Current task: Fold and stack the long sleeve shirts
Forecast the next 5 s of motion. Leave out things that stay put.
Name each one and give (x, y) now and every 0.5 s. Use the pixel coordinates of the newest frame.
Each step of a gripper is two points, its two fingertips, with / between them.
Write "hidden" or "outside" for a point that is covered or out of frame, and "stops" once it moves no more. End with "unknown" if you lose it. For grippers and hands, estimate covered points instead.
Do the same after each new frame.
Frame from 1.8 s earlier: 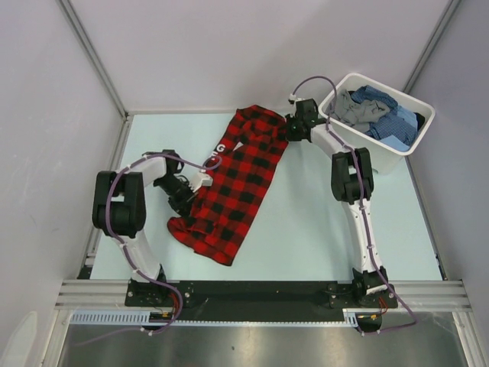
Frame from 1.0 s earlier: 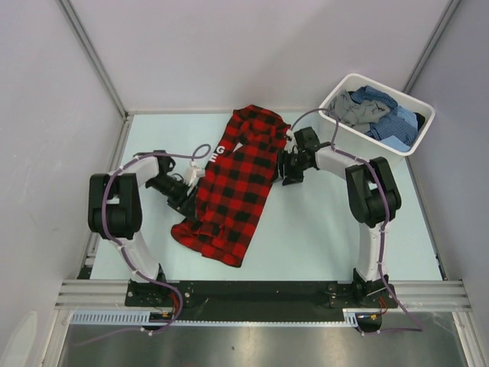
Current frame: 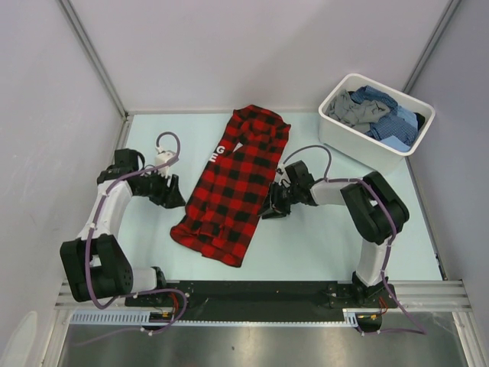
red and black plaid shirt: (237, 186) (237, 187) (245, 186) (253, 184) (254, 184) (254, 184) (254, 199) (255, 186) (255, 173) stops
robot's left gripper: (175, 197)/(185, 203) (175, 198)/(185, 204) (188, 207)/(197, 229) (212, 213)/(210, 240) (224, 240)/(215, 263) (228, 240)/(226, 246) (224, 265)/(224, 265) (227, 235)/(227, 235) (231, 167)/(231, 167) (231, 155)/(232, 166) (213, 163)/(221, 173)
robot's right gripper: (257, 215)/(262, 218) (260, 221)/(260, 221) (285, 212)/(296, 212) (294, 228)/(297, 203) (291, 263)/(282, 242) (277, 244)/(276, 242) (277, 265)/(277, 265) (281, 226)/(281, 226) (274, 165)/(274, 165) (275, 170)/(278, 156) (276, 161)/(277, 160)

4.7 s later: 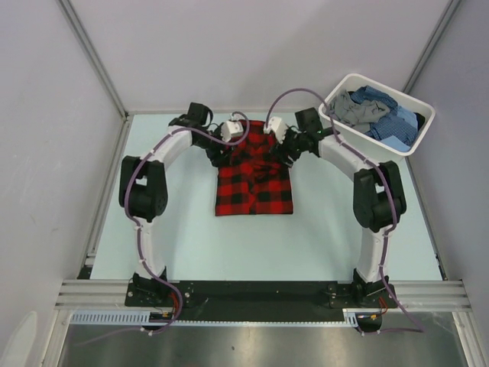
robot's left gripper: (226, 151)/(231, 165) (216, 171)/(225, 179) (219, 176)/(228, 181) (229, 173)/(237, 177) (219, 169)/(229, 174) (212, 199)/(223, 199) (218, 202)/(222, 201) (217, 210)/(217, 210) (214, 212)/(217, 212) (241, 205)/(249, 207) (240, 220)/(246, 211)
robot's right gripper: (278, 162)/(284, 148) (266, 181)/(267, 180) (257, 167)/(261, 167) (263, 166)/(268, 166) (272, 165)/(282, 165) (284, 196)/(296, 200) (284, 201)/(288, 202) (288, 209)/(288, 209) (290, 214)/(292, 215) (254, 195)/(265, 198) (261, 205)/(268, 215)

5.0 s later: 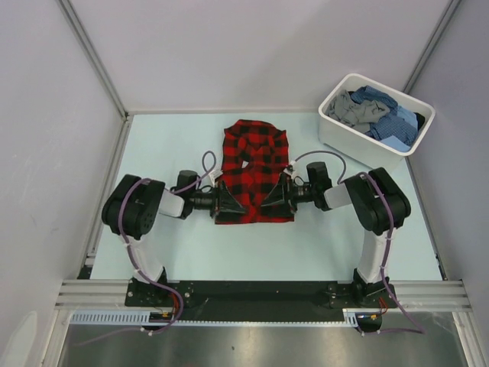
red and black plaid shirt: (254, 174) (254, 173) (254, 173) (254, 173) (254, 184) (253, 198) (253, 211) (253, 209) (253, 195) (251, 192) (252, 191)
robot's left gripper: (239, 219)/(244, 210) (237, 189)/(245, 187) (218, 178)/(226, 172) (241, 213)/(242, 233) (248, 216)/(248, 221) (245, 239)/(245, 239) (241, 256)/(241, 256) (240, 244)/(240, 244) (245, 193)/(245, 193) (247, 186)/(247, 186) (248, 184)/(248, 184)
robot's right gripper: (262, 204)/(269, 215) (265, 171)/(272, 179) (276, 171)/(284, 178) (249, 173)/(251, 173) (248, 180)/(249, 180) (248, 199)/(250, 199) (250, 206)/(252, 206) (253, 217)/(254, 217) (252, 216)/(253, 215) (254, 194)/(256, 193) (267, 160)/(276, 162)

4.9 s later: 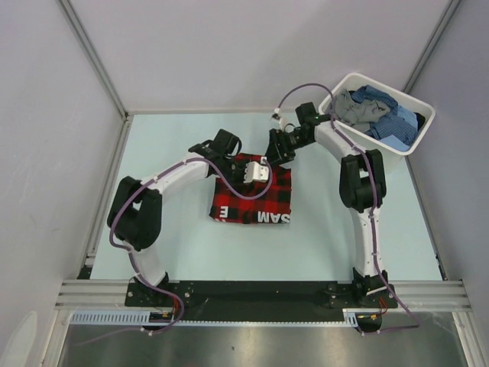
red and black plaid shirt: (251, 191) (252, 187) (252, 187) (252, 187) (252, 187) (254, 186) (257, 183) (258, 179) (256, 178) stops
robot's left gripper: (248, 185)/(248, 185) (248, 173)/(248, 179) (220, 152)/(225, 162) (214, 170)/(222, 173) (219, 176)/(222, 176) (221, 174)/(221, 174) (222, 153)/(222, 153) (223, 159)/(223, 159) (216, 155)/(221, 155) (206, 174)/(218, 172) (223, 185)/(223, 185)
robot's right gripper: (262, 165)/(270, 166) (277, 163)/(286, 164) (279, 171)/(289, 172) (276, 179)/(282, 178) (281, 179)/(285, 179) (285, 176)/(285, 176) (289, 157)/(289, 157) (287, 159)/(287, 159) (280, 163)/(285, 162) (294, 169)/(306, 170) (278, 188)/(285, 189)

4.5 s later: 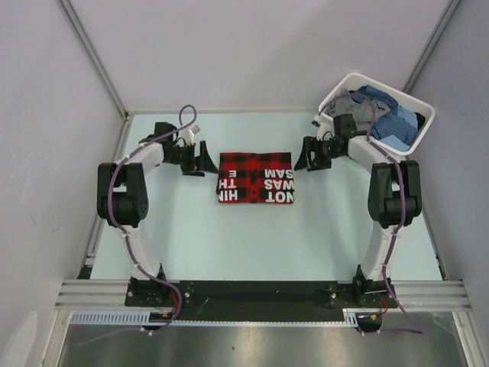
red and black plaid shirt: (256, 178) (252, 179) (249, 179) (248, 180) stops
robot's left gripper: (206, 175)/(218, 172) (223, 185)/(223, 185) (216, 181)/(216, 181) (216, 185)/(216, 185) (216, 185)/(216, 185) (217, 185)/(217, 185) (216, 186)/(216, 186) (216, 186)/(216, 186) (214, 187)/(214, 187) (214, 188)/(214, 188) (205, 184)/(214, 181)
robot's right gripper: (294, 169)/(306, 170) (278, 188)/(285, 189) (292, 184)/(294, 185) (282, 189)/(283, 190) (281, 189)/(282, 190) (281, 188)/(283, 189) (279, 187)/(282, 190) (281, 188)/(281, 188) (284, 186)/(284, 186) (283, 189)/(283, 189) (285, 177)/(292, 179)

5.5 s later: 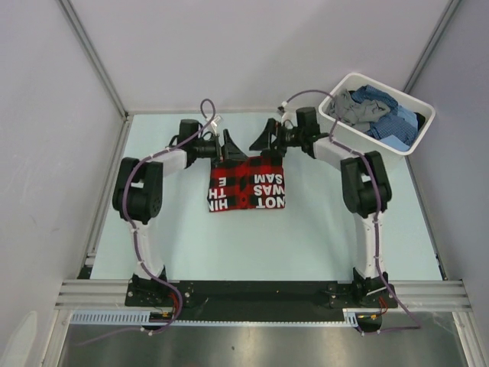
red and black plaid shirt: (247, 183) (247, 183) (247, 184) (247, 184) (247, 185) (252, 191) (256, 198) stops
robot's left gripper: (239, 163)/(247, 158) (219, 169)/(226, 159) (232, 195)/(240, 188) (202, 188)/(214, 187) (197, 161)/(208, 167) (202, 194)/(212, 196) (219, 216)/(219, 216) (224, 224)/(230, 227) (225, 160)/(233, 162) (240, 178)/(246, 178) (246, 186)/(247, 185)
robot's right gripper: (251, 149)/(261, 154) (261, 155)/(271, 161) (251, 193)/(260, 198) (276, 191)/(286, 197) (280, 166)/(292, 170) (279, 175)/(291, 182) (282, 202)/(282, 202) (298, 195)/(299, 195) (295, 190)/(298, 189) (290, 190)/(292, 189) (289, 190)/(292, 189)

